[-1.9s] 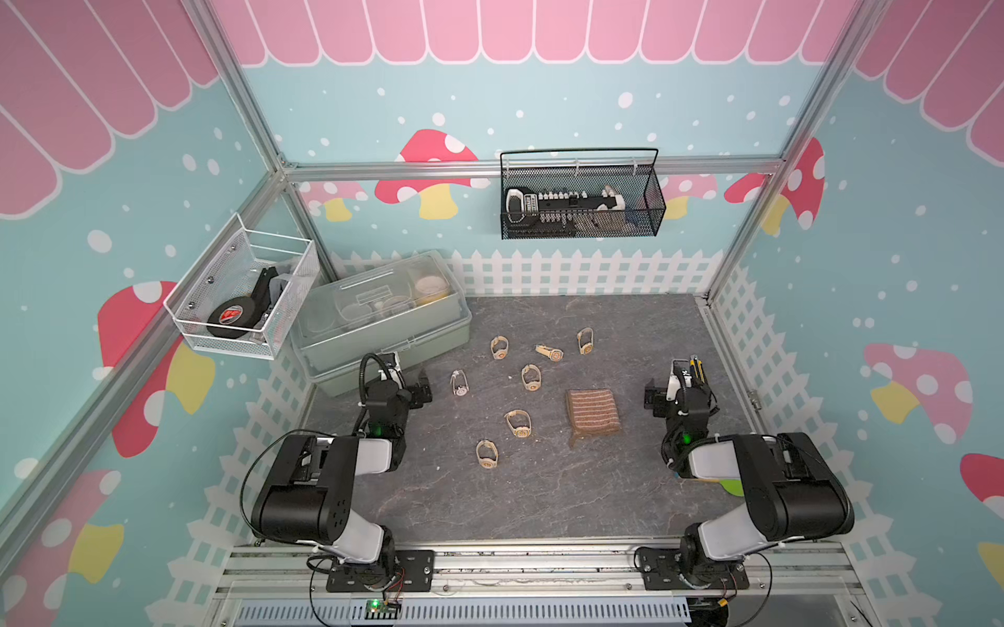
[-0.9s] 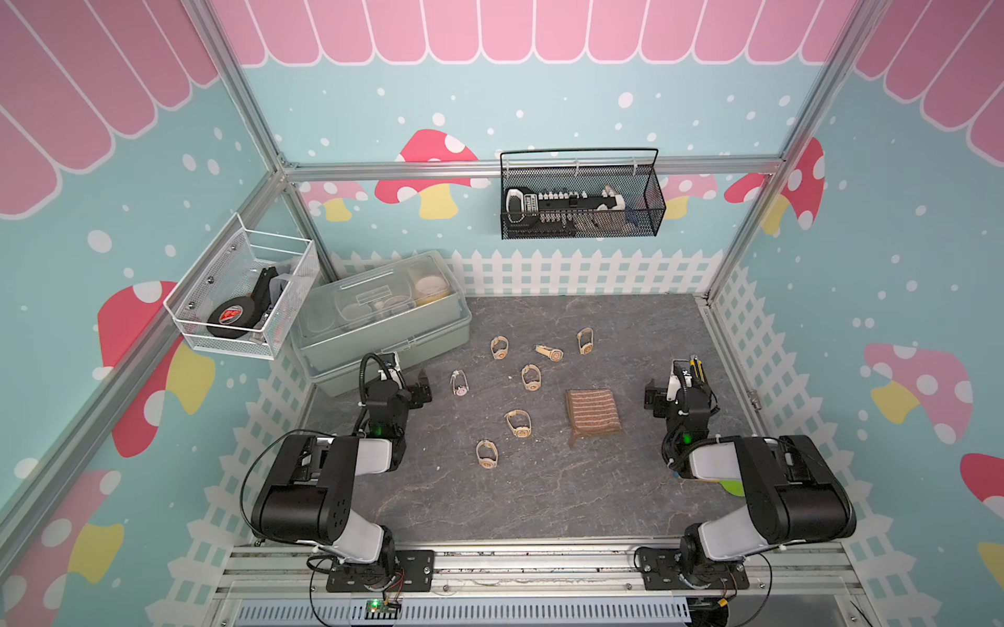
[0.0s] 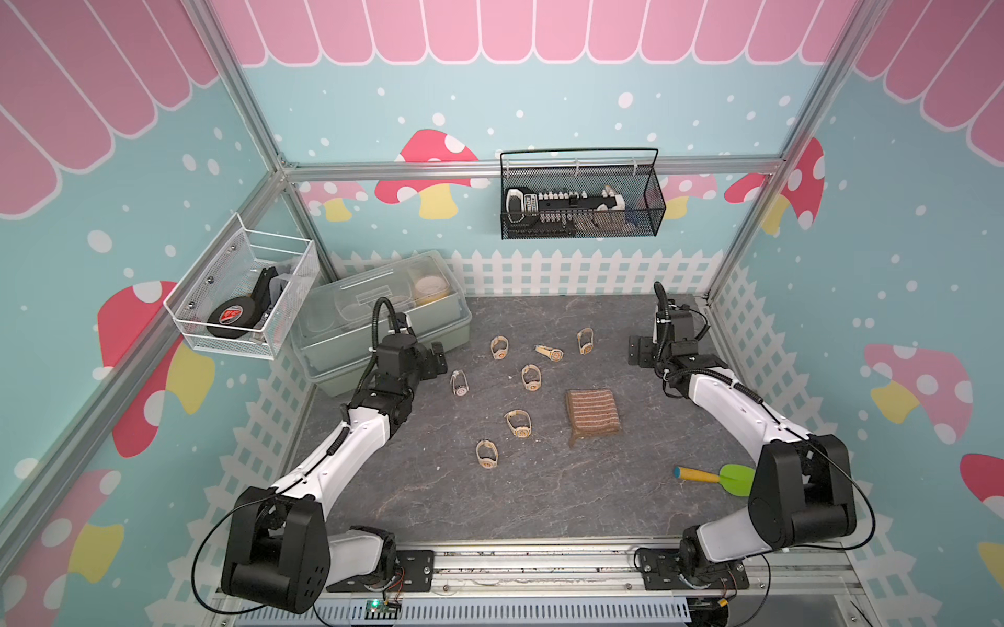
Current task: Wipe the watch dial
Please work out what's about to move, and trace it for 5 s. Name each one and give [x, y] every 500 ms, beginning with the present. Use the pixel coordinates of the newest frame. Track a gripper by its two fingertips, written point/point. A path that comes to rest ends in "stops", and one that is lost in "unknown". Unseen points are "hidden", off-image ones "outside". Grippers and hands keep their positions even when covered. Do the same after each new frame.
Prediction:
white-strap watch: [458, 382] [458, 382] [458, 382] [458, 382] [458, 383] [459, 384] [460, 384] [461, 387] [464, 384] [472, 381] [479, 376]
robot's left gripper: [399, 351]/[438, 345] [419, 362]/[458, 349] [430, 386]/[466, 369] [439, 384]/[473, 368] [446, 392]/[476, 381] [453, 387]/[471, 381] [457, 385]/[468, 381] [458, 387]/[469, 383] [462, 385]/[474, 381] [473, 379]/[484, 375] [483, 365]/[495, 362]
robot's right gripper: [637, 345]/[676, 346] [599, 378]/[636, 375] [575, 408]/[609, 403] [574, 416]/[600, 412] [581, 415]/[594, 414] [583, 418]/[592, 417] [588, 422]/[594, 421] [597, 425]/[599, 425] [602, 418]/[603, 418] stops

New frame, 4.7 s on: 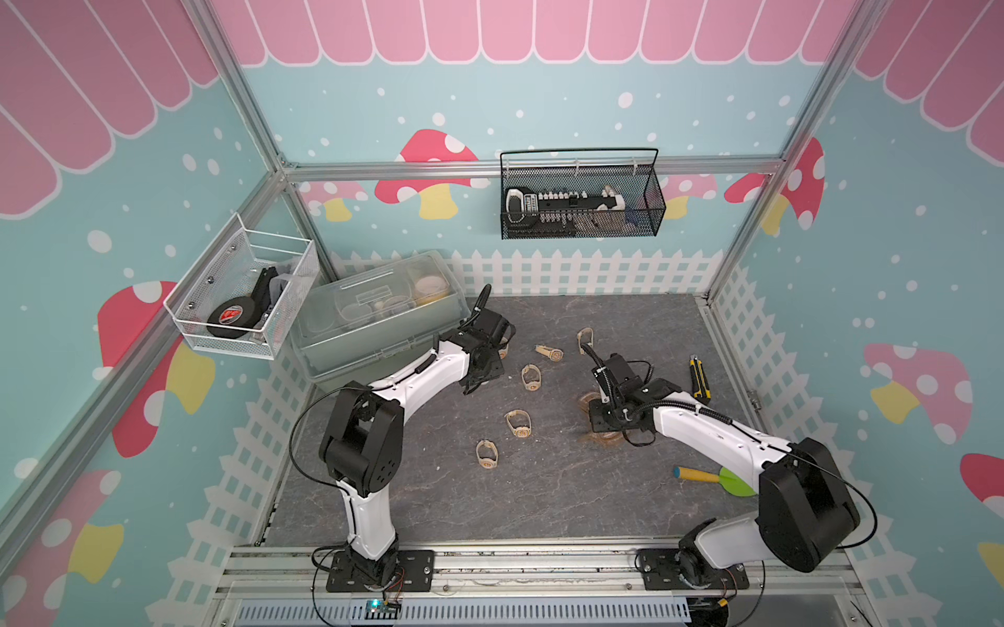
brown striped cloth: [602, 417] [595, 416] [588, 415] [583, 413] [565, 400] [544, 385] [538, 371] [543, 357] [540, 357] [521, 360] [519, 356]
white-strap watch: [475, 379] [481, 374] [488, 370] [496, 367] [505, 361] [517, 356] [521, 345] [512, 338] [498, 336] stops
robot's left gripper: [477, 375]/[489, 371] [483, 365]/[495, 362] [486, 365]/[498, 362] [495, 365]/[507, 362] [506, 352]/[518, 346] [517, 358]/[526, 350] [528, 353]/[534, 344] [522, 351]/[528, 341] [502, 339]/[507, 329] stops
robot's right gripper: [601, 420]/[601, 420] [593, 417]/[594, 417] [588, 417]/[589, 417] [583, 417]/[584, 417] [566, 401]/[567, 401] [542, 384]/[542, 384] [530, 373]/[531, 373] [544, 347]/[545, 347] [537, 361]/[538, 361] [514, 358]/[514, 358] [511, 356]/[512, 356]

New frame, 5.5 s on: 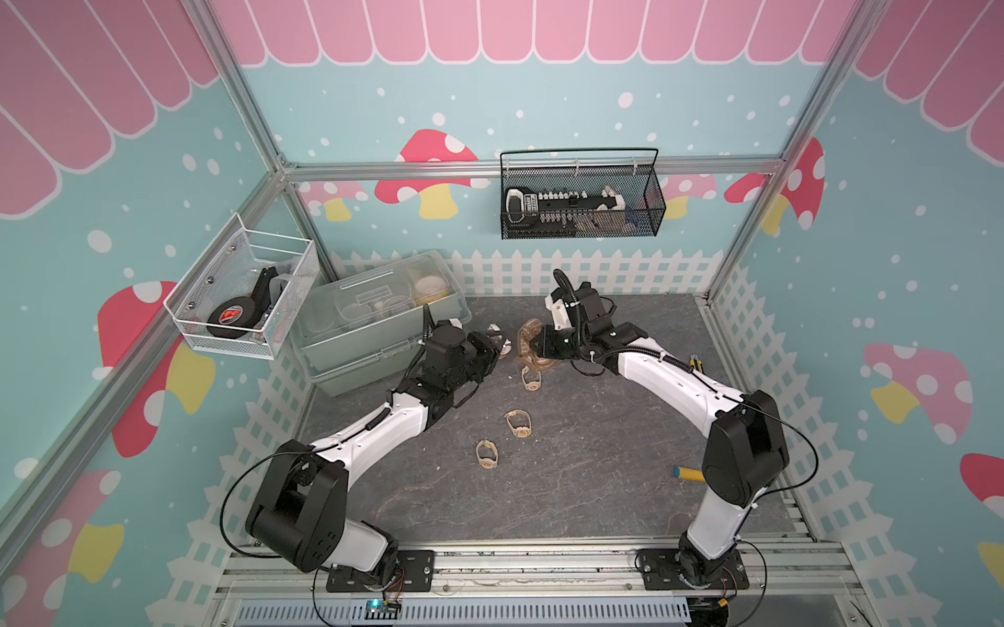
brown striped cloth: [535, 345] [518, 356] [508, 351] [510, 349] [514, 353] [509, 348] [502, 345] [508, 343] [523, 337] [528, 341] [532, 349]
white-strap watch: [497, 340] [494, 337] [488, 335] [485, 333] [486, 336] [482, 335] [479, 333] [480, 330] [483, 323] [481, 329] [478, 351]
robot's left gripper: [503, 345]/[507, 336] [504, 345]/[508, 335] [497, 340]/[501, 330] [497, 339]/[500, 329] [490, 340]/[493, 330] [494, 339]/[497, 330] [490, 338]/[492, 328] [488, 338]/[490, 328] [491, 328]/[493, 318] [488, 330]/[490, 320] [482, 355]/[487, 345]
robot's right gripper: [533, 344]/[533, 344] [513, 358]/[514, 358] [499, 349]/[499, 349] [510, 335]/[511, 335] [533, 344]/[534, 344] [503, 346]/[504, 346] [492, 344]/[493, 344] [488, 344]/[488, 344] [514, 335]/[515, 335] [523, 339]/[524, 339] [527, 351]/[528, 351]

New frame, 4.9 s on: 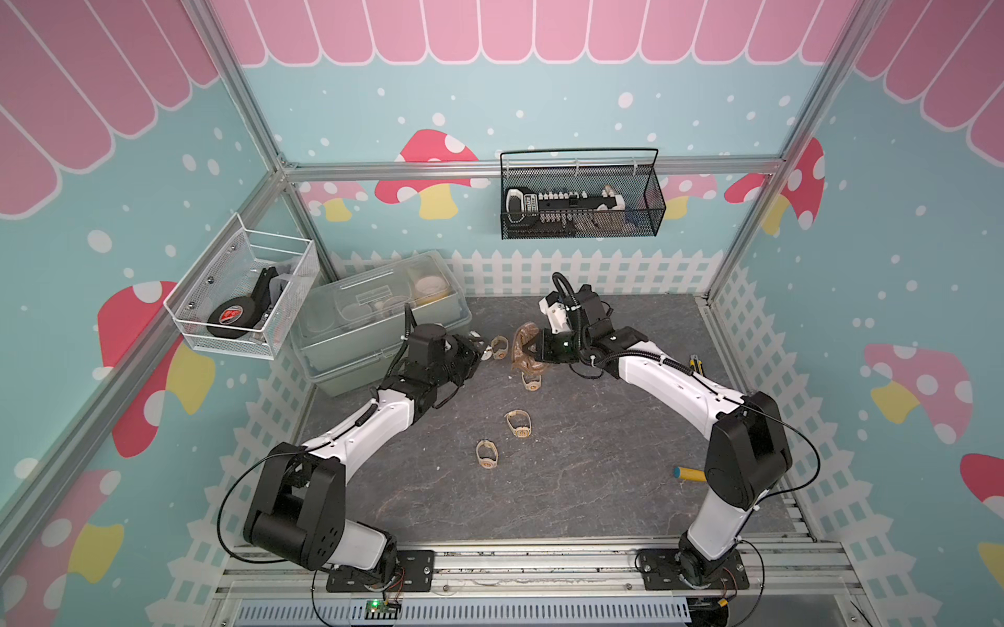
brown striped cloth: [530, 348] [541, 359] [544, 364] [544, 364] [544, 364] [544, 364] [557, 374] [574, 393] stops
white-strap watch: [480, 346] [466, 382] [461, 394] [460, 397] [460, 397] [460, 397] hidden hidden hidden [460, 397] [460, 397]
robot's left gripper: [484, 352]/[488, 342] [466, 386]/[474, 377] [456, 399]/[466, 392] [455, 404]/[466, 399] [449, 404]/[471, 394] [445, 401]/[479, 386] [470, 408]/[506, 395] [473, 429]/[510, 416] [468, 451]/[502, 440] [475, 455]/[507, 446] [482, 454]/[499, 450]
robot's right gripper: [526, 348]/[526, 348] [538, 359]/[538, 359] [540, 365]/[540, 365] [541, 364]/[542, 364] [542, 363]/[543, 363] [542, 362]/[543, 362] [555, 373]/[555, 373] [570, 393]/[571, 393] stops

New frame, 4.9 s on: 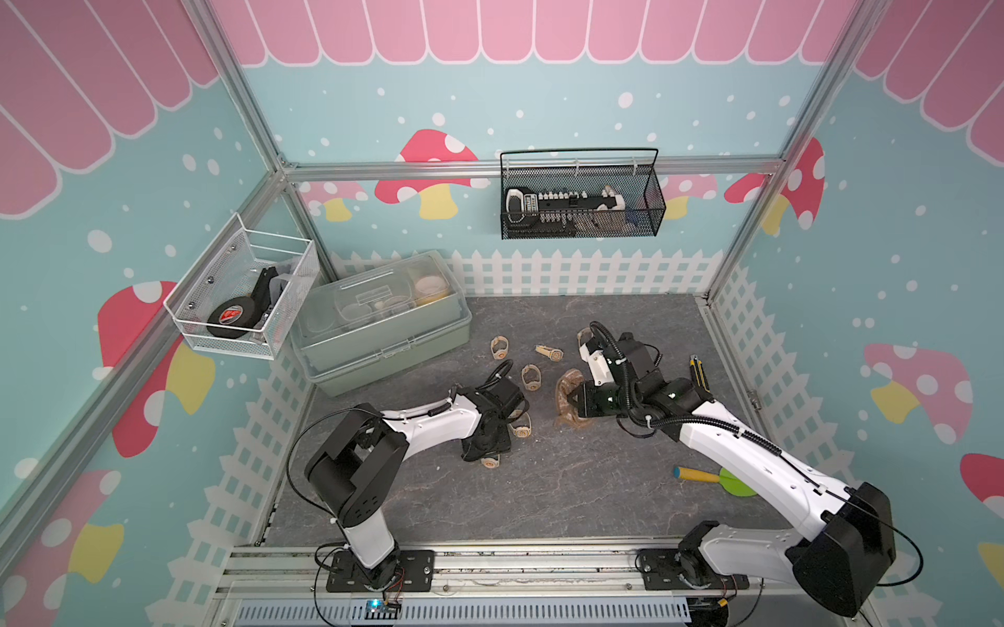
brown striped cloth: [574, 397] [571, 394] [567, 389] [547, 374] [522, 376] [505, 389] [496, 376] [497, 365] [512, 340] [503, 363] [491, 349]
beige watch: [488, 453] [491, 452] [487, 444] [483, 409] [480, 376] [477, 371] [474, 371] [472, 371] [473, 364] [470, 363] [470, 354]
robot's left gripper: [480, 454]/[500, 449] [490, 452]/[492, 452] [486, 444]/[487, 444] [483, 407]/[484, 406] [480, 373]/[480, 372] [479, 363]/[479, 362] [479, 365]/[480, 364] [481, 363]/[481, 362] [472, 357]/[472, 356] stops
robot's right gripper: [570, 398]/[571, 398] [568, 394]/[569, 394] [564, 389]/[564, 389] [544, 376]/[545, 376] [519, 378]/[519, 378] [501, 390]/[501, 390] [486, 378]/[487, 378] [490, 367]/[491, 367] [516, 338]/[517, 338] [502, 370]/[503, 370] [484, 359]/[484, 359]

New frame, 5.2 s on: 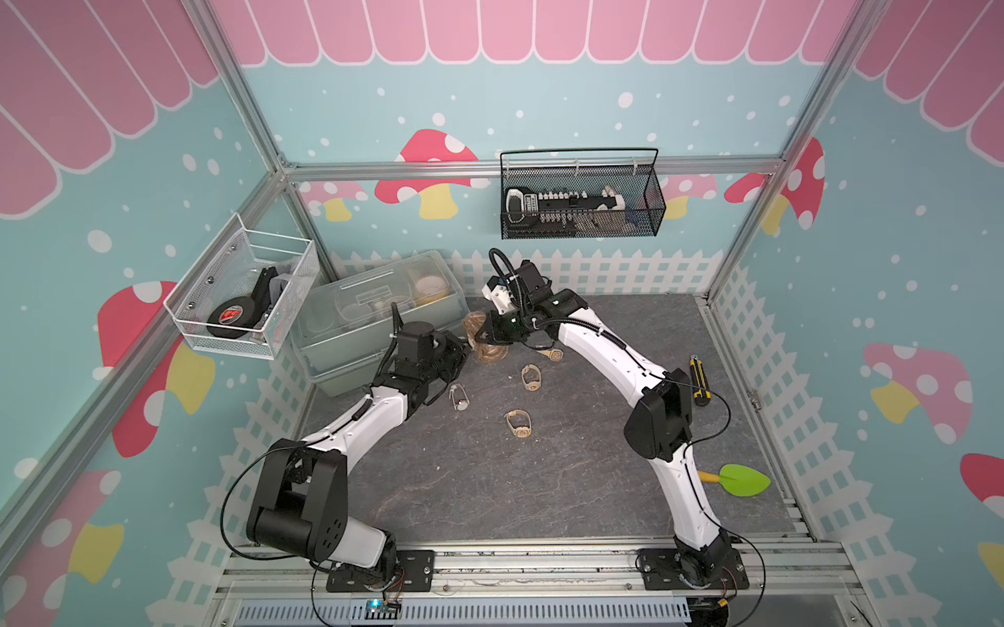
brown striped cloth: [486, 334] [479, 329] [489, 334] [509, 344] [516, 354] [524, 362] [533, 371] stops
beige watch: [471, 348] [480, 358] [483, 365] [481, 364] [480, 363] [471, 372] [460, 382] [442, 394] [435, 408] [431, 415] [431, 419]
robot's right gripper: [480, 352]/[480, 352] [484, 335]/[484, 335] [516, 333]/[516, 333] [501, 355]/[501, 355] [488, 344]/[489, 344] [487, 331]/[487, 331] [517, 320]/[518, 320] [504, 353]/[505, 353] [492, 345]/[493, 345] [482, 337]/[483, 337] [478, 335]/[479, 335]

